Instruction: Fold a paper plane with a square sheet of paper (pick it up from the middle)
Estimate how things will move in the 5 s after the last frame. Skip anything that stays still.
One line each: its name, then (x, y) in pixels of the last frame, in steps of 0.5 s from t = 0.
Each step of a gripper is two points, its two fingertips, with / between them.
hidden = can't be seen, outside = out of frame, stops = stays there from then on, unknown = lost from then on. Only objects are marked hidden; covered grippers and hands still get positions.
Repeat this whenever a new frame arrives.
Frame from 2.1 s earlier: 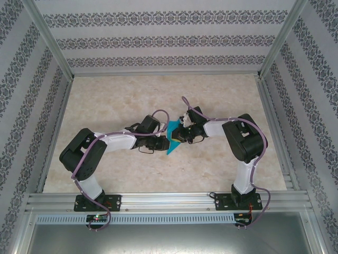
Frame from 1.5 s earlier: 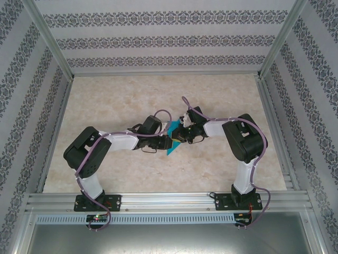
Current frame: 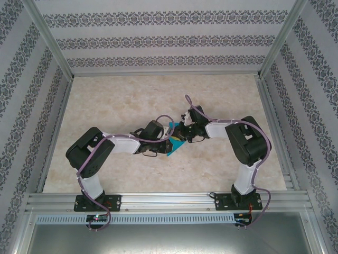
robot's left gripper: (170, 149)/(172, 149) (170, 150)/(171, 150) (170, 151)/(172, 152) (170, 155)/(172, 155) (170, 159)/(171, 159) (172, 154)/(174, 155) (173, 151)/(174, 151) (172, 151)/(173, 151) stops
robot's right gripper: (171, 136)/(171, 137) (173, 137)/(174, 138) (173, 138)/(174, 138) (173, 138)/(174, 138) (174, 138)/(174, 139) (174, 138)/(174, 139) (173, 138)/(174, 139) (174, 138)/(175, 138) (180, 133)/(181, 133) (182, 130)/(183, 130) (186, 124)/(187, 124)

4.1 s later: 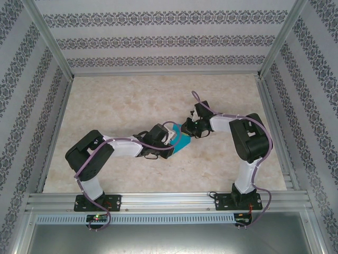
robot's left gripper: (171, 151)/(172, 152) (171, 152)/(171, 152) (170, 152)/(170, 153) (170, 153)/(170, 153) (170, 153)/(170, 154) (167, 157)/(167, 157) (166, 159)/(167, 159) (162, 167)/(162, 167) (168, 150)/(171, 152) (167, 149)/(172, 151) (169, 148)/(173, 149)
robot's right gripper: (182, 132)/(183, 132) (184, 127)/(185, 128) (187, 123)/(188, 123) (183, 122)/(184, 123) (175, 135)/(176, 136) (174, 136)/(175, 136) (174, 136)/(175, 136) (174, 135)/(175, 136) (174, 131)/(177, 132) (180, 133)/(184, 135) (178, 133)/(183, 136)

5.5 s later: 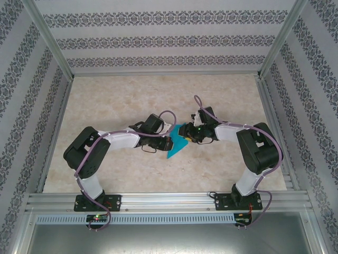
teal folded paper: (177, 139) (178, 134) (178, 133) (177, 132) (176, 129) (175, 124) stops
robot's left gripper: (172, 147)/(172, 147) (173, 139)/(173, 139) (173, 139)/(173, 139) (171, 138)/(173, 138) (161, 133)/(170, 131) (164, 138)/(172, 133) (169, 134)/(174, 131) (172, 133)/(175, 130) (172, 133)/(176, 130) (173, 131)/(176, 130) (174, 130)/(176, 129)
robot's right gripper: (179, 134)/(184, 137) (175, 128)/(180, 133) (173, 126)/(175, 130) (173, 127)/(174, 128) (174, 125)/(174, 125) (173, 121)/(173, 121) (173, 121)/(173, 121) (173, 120)/(173, 120) (174, 121)/(174, 121) (176, 123)/(176, 123) (176, 122)/(177, 124)

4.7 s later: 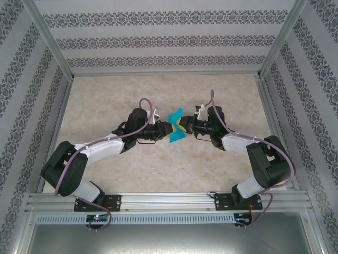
teal folded paper: (176, 125) (175, 126) (167, 126) (149, 123) (160, 135) (166, 144) (167, 146) stops
robot's left gripper: (173, 131)/(176, 130) (174, 131)/(175, 130) (166, 131)/(168, 131) (144, 128)/(146, 129) (157, 143)/(158, 145) (166, 152)/(169, 158) (170, 152)/(177, 161) (141, 142)/(152, 146) (140, 142)/(150, 142) (141, 145)/(151, 144) (145, 146)/(154, 144)
robot's right gripper: (176, 123)/(176, 123) (176, 122)/(177, 124) (180, 122)/(182, 126) (186, 122)/(190, 126) (192, 120)/(197, 125) (195, 120)/(200, 125) (192, 123)/(196, 128) (173, 139)/(176, 140) (163, 147)/(164, 147) (169, 153)/(171, 153) (172, 154)/(173, 154)

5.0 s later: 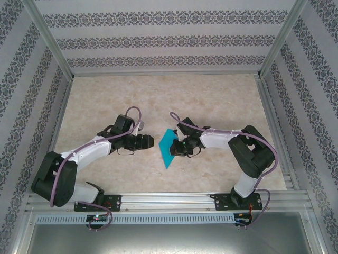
teal folded paper: (168, 147) (169, 147) (169, 147) (171, 147) (173, 147) (175, 147) (175, 146) (176, 145) stops
robot's left gripper: (145, 146)/(154, 144) (154, 148)/(162, 146) (159, 150)/(164, 148) (163, 147)/(165, 146) (167, 146)/(168, 146) (171, 147)/(172, 147) (171, 148)/(172, 148) (171, 148)/(173, 147) (174, 144)/(175, 144) (176, 145)/(178, 144) (177, 147)/(178, 147)
robot's right gripper: (172, 154)/(173, 154) (172, 155)/(172, 155) (172, 154)/(172, 154) (173, 154)/(173, 154) (174, 154)/(174, 154) (174, 154)/(174, 154) (176, 152)/(176, 152) (176, 153)/(177, 153) (176, 152)/(176, 152) (178, 152)/(178, 152) (181, 147)/(182, 148)

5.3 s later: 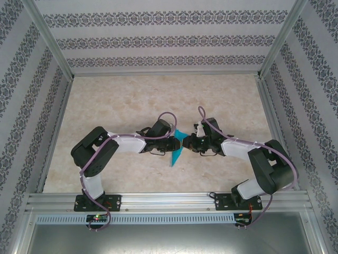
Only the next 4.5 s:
robot's left gripper: (176, 147)/(179, 147) (176, 147)/(181, 147) (177, 148)/(181, 148) (178, 150)/(182, 151) (177, 148)/(183, 149) (180, 144)/(185, 144) (180, 145)/(186, 145) (180, 143)/(186, 142) stops
robot's right gripper: (182, 145)/(184, 146) (182, 143)/(185, 146) (181, 142)/(184, 145) (182, 140)/(184, 142) (186, 144)/(188, 146) (187, 146)/(190, 148) (184, 153)/(189, 153) (181, 158)/(187, 157) (181, 159)/(188, 156) (184, 158)/(187, 157)

